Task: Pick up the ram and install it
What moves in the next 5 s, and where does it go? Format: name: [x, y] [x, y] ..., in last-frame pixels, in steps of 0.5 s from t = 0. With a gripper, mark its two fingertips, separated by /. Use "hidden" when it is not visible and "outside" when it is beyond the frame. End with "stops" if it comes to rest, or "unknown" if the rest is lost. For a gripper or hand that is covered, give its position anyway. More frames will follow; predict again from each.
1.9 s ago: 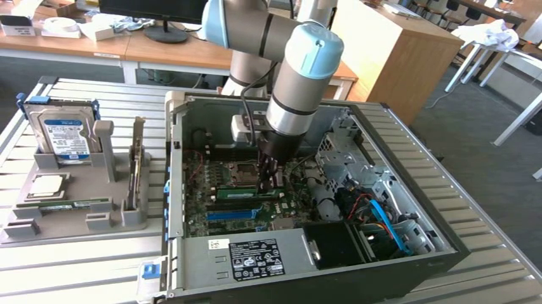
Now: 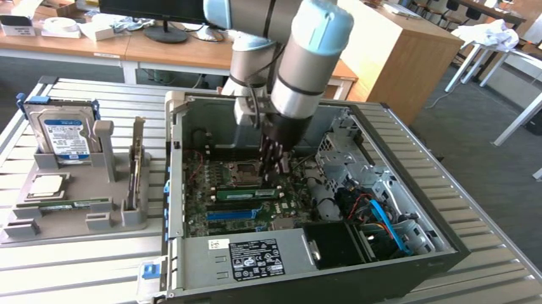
gripper: [263, 178]/[265, 186] [266, 168]/[268, 176] [268, 159]/[271, 167] [270, 152]/[273, 160] [272, 146]/[275, 154] [274, 141]/[277, 149] [274, 141]/[277, 149] stops

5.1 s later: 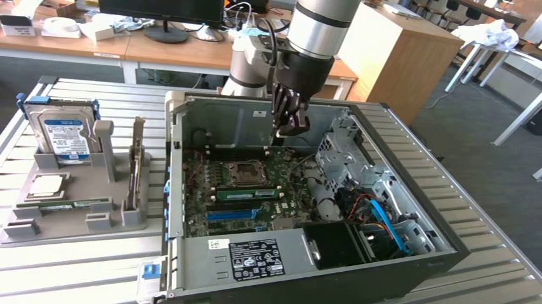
gripper: [275, 144]/[275, 144] [275, 144]/[275, 144] [278, 144]/[278, 145] [284, 145]/[284, 145] [288, 145]/[288, 145] [290, 145]/[290, 145] [291, 145]/[291, 145] [291, 146]/[291, 146] [290, 147]/[290, 147] [290, 149]/[290, 149] [289, 151]/[289, 151]

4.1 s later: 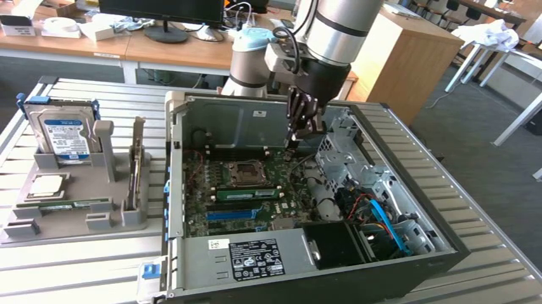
gripper: [290, 147]/[290, 147] [290, 149]/[290, 149] [289, 151]/[289, 151] [288, 154]/[288, 154] [287, 157]/[287, 157] [286, 159]/[286, 159] [285, 162]/[285, 162] [284, 165]/[284, 165] [283, 168]/[283, 168] [282, 170]/[282, 170] [282, 172]/[282, 172]

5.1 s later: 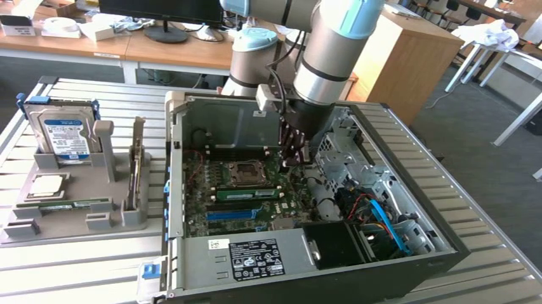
gripper: [282, 172]/[282, 172] [282, 172]/[282, 172] [285, 172]/[285, 172] [285, 173]/[285, 173] [284, 175]/[284, 176] [283, 178]/[283, 178] [283, 180]/[283, 180] [282, 182]/[282, 182] [281, 184]/[281, 184] stops

